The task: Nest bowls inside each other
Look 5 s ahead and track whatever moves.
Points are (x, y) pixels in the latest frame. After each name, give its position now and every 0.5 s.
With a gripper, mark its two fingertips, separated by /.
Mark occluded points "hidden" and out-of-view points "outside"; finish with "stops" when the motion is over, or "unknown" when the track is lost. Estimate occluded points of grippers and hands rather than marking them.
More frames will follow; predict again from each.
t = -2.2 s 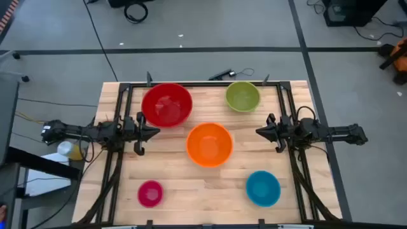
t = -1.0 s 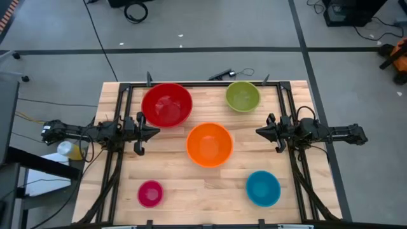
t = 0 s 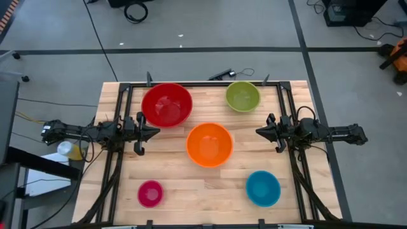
orange bowl: (209, 145) (209, 145) (209, 145) (209, 145) (209, 145) (209, 145) (211, 145) (214, 145) (206, 134) (187, 115) (169, 102)
robot's left gripper: (160, 131)/(160, 131) (160, 131)/(160, 131) (160, 130)/(160, 131) (155, 120)/(155, 121) (166, 117)/(166, 118) (164, 113)/(167, 116) (161, 119)/(165, 125) (159, 112)/(165, 118) (159, 112)/(164, 118) (157, 103)/(162, 110) (149, 96)/(155, 104)
robot's right gripper: (256, 131)/(256, 130) (256, 131)/(256, 130) (260, 112)/(260, 111) (256, 115)/(256, 115) (252, 109)/(252, 109) (236, 118)/(240, 117) (227, 135)/(232, 134) (226, 137)/(229, 137) (216, 125)/(217, 125) (201, 106)/(201, 106) (184, 93)/(185, 92)

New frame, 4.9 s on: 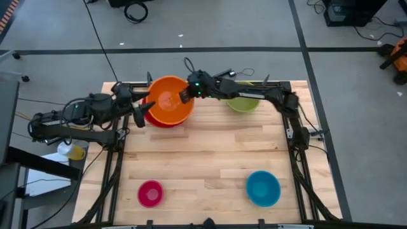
red bowl: (167, 105) (170, 111) (172, 114) (171, 114) (167, 113) (167, 113) (167, 113) (167, 113) (167, 113) (170, 113) (174, 113)
orange bowl: (170, 100) (173, 109) (177, 113) (174, 112) (168, 112) (167, 114) (167, 114) (167, 114) (166, 114) (170, 114) (175, 114)
green bowl: (243, 97) (243, 97) (243, 97) (243, 97) (243, 97) (243, 97) (242, 97) (221, 93) (180, 91) (174, 109) (175, 116)
robot's left gripper: (150, 93)/(156, 102) (147, 104)/(153, 111) (163, 112)/(168, 119) (166, 116)/(171, 122) (162, 117)/(168, 123) (157, 118)/(163, 124) (156, 119)/(162, 124) (155, 119)/(161, 124) (147, 101)/(153, 107) (147, 100)/(153, 106) (149, 101)/(156, 109)
robot's right gripper: (185, 90)/(186, 90) (178, 97)/(182, 95) (199, 88)/(204, 84) (193, 109)/(197, 106) (196, 110)/(201, 106) (224, 106)/(229, 102) (228, 108)/(232, 104) (215, 107)/(216, 107) (175, 111)/(175, 111) (175, 126)/(175, 124) (172, 121)/(175, 115)

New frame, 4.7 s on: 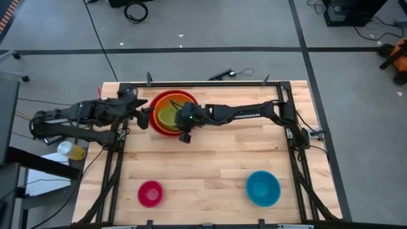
blue bowl: (263, 189) (263, 189) (263, 189) (263, 189) (245, 175) (214, 151) (186, 126) (175, 117) stops
small pink bowl: (150, 194) (150, 194) (150, 194) (150, 194) (150, 194) (150, 194) (150, 194) (150, 194) (150, 195) (151, 196) (158, 177)
robot's left gripper: (148, 101)/(155, 107) (150, 102)/(156, 110) (143, 117)/(149, 122) (168, 137)/(173, 142) (168, 154)/(174, 158) (166, 146)/(171, 150) (151, 138)/(155, 143) (150, 154)/(154, 160) (151, 168)/(154, 174) (149, 182)/(151, 189) (157, 174)/(157, 175)
robot's right gripper: (174, 127)/(175, 123) (178, 111)/(182, 106) (217, 121)/(221, 117) (257, 168)/(259, 161) (264, 177)/(265, 169) (227, 156)/(227, 155) (189, 108)/(190, 107) (179, 111)/(181, 108) (186, 99)/(192, 92) (193, 116)/(199, 107) (205, 115)/(210, 108)

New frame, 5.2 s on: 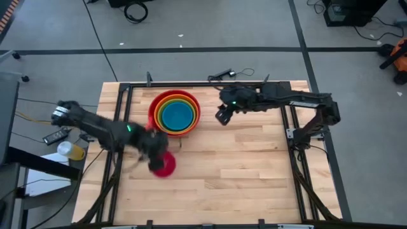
small pink bowl: (163, 164) (173, 113) (174, 117) stops
robot's left gripper: (161, 153)/(161, 154) (170, 106)/(170, 106) (171, 105)/(174, 111) (165, 102)/(167, 108) (162, 107)/(161, 114) (157, 118)/(157, 118) (156, 123)/(156, 123) (154, 123)/(154, 123) (156, 126)/(156, 126) stops
robot's right gripper: (218, 108)/(224, 101) (223, 107)/(231, 102) (227, 116)/(235, 112) (225, 121)/(229, 117) (234, 129)/(234, 129) (247, 134)/(247, 134) (248, 136)/(248, 136) (254, 132)/(254, 132) (258, 131)/(258, 131) (254, 133)/(254, 133) (254, 129)/(254, 128)

